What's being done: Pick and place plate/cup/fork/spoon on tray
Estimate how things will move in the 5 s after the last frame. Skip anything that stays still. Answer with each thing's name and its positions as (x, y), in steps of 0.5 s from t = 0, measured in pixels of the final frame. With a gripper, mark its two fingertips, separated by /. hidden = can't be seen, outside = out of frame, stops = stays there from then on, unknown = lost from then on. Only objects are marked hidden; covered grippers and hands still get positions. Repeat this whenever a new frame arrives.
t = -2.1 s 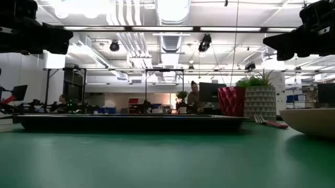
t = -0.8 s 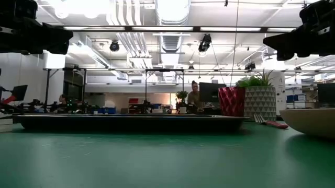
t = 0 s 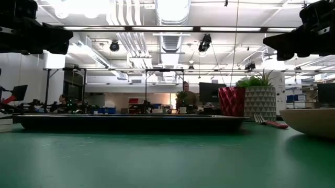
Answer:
left gripper: (73, 34)/(71, 36) (73, 34)/(71, 36) (73, 34)/(71, 36) (73, 34)/(71, 36) (72, 34)/(71, 36) (68, 35)/(65, 36) (63, 35)/(60, 36) (58, 26)/(55, 27) (55, 20)/(52, 21) stops
right gripper: (263, 40)/(264, 42) (263, 40)/(264, 42) (263, 40)/(264, 42) (263, 37)/(264, 38) (260, 28)/(261, 29) (254, 20)/(255, 22) (248, 13)/(249, 15) (236, 34)/(237, 36) (226, 54)/(227, 55) (221, 71)/(224, 72) (220, 82)/(225, 83)

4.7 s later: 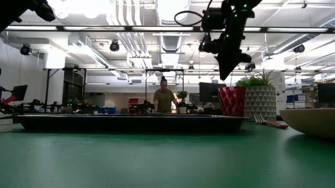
red faceted cup: (232, 103) (232, 103) (232, 103) (229, 95) (216, 93) (198, 97) (186, 101) (185, 102) (185, 102) (185, 102) (189, 102)
right gripper: (221, 79)/(224, 80) (219, 85)/(225, 85) (220, 91)/(226, 91) (219, 85)/(222, 84) (208, 81)/(210, 80) (191, 85)/(193, 84) (180, 89)/(182, 88) (178, 87)/(181, 87) (172, 85)/(176, 84) (160, 89)/(162, 88) (156, 78)/(159, 78)

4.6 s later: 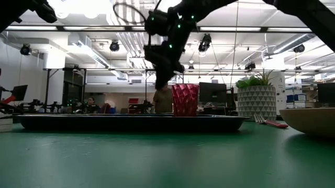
red faceted cup: (185, 102) (189, 102) (193, 102) stops
left gripper: (56, 20)/(53, 22) (57, 22)/(54, 23) (58, 23)/(55, 24) (61, 25)/(58, 27) (66, 31)/(62, 32) (68, 33)/(64, 35) (65, 29)/(61, 31) (61, 21)/(57, 23) stops
right gripper: (158, 89)/(160, 89) (156, 76)/(158, 76) (154, 62)/(157, 63) (152, 44)/(154, 45) outside outside outside (327, 105)/(334, 103) (323, 115)/(332, 112) (316, 121)/(326, 118) (318, 126)/(327, 122)

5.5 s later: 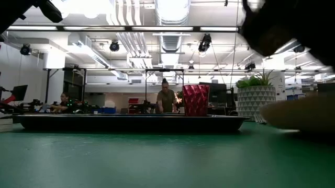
tan round plate: (309, 113) (287, 63) (227, 16) (147, 44) (133, 93) (131, 107) (128, 114) (128, 114) (125, 114) (114, 114) (114, 114)
right gripper: outside outside outside outside (141, 90)/(143, 86) (136, 109)/(139, 106) (137, 109)/(141, 107) (163, 88)/(166, 88) (178, 108)/(180, 108) (171, 113)/(174, 113) (205, 92)/(207, 92)

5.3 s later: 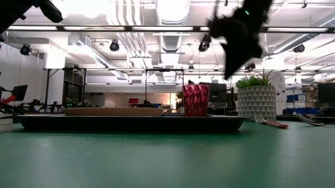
red-handled fork: (271, 123) (271, 123) (271, 123) (276, 122) (279, 119) (263, 87) (216, 85) (199, 99) (206, 108) (214, 116) (215, 118)
right gripper: (225, 79)/(227, 79) (250, 102)/(257, 101) (264, 120)/(277, 118) (267, 124)/(277, 122) (270, 121)/(273, 120) (249, 91)/(252, 89) (206, 87)/(209, 86) (189, 100)/(193, 99) (200, 109)/(205, 108) (210, 118)/(217, 118) (211, 118)/(223, 117)

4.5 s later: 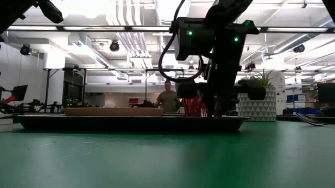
right gripper: (210, 118)/(217, 118) (211, 118)/(223, 117) (211, 113)/(224, 112) (211, 102)/(216, 101) (216, 106)/(219, 105) (220, 116)/(224, 116) (230, 115)/(234, 115) (246, 107)/(249, 107) (262, 99)/(265, 100) (285, 103)/(291, 103) (315, 115)/(323, 114)

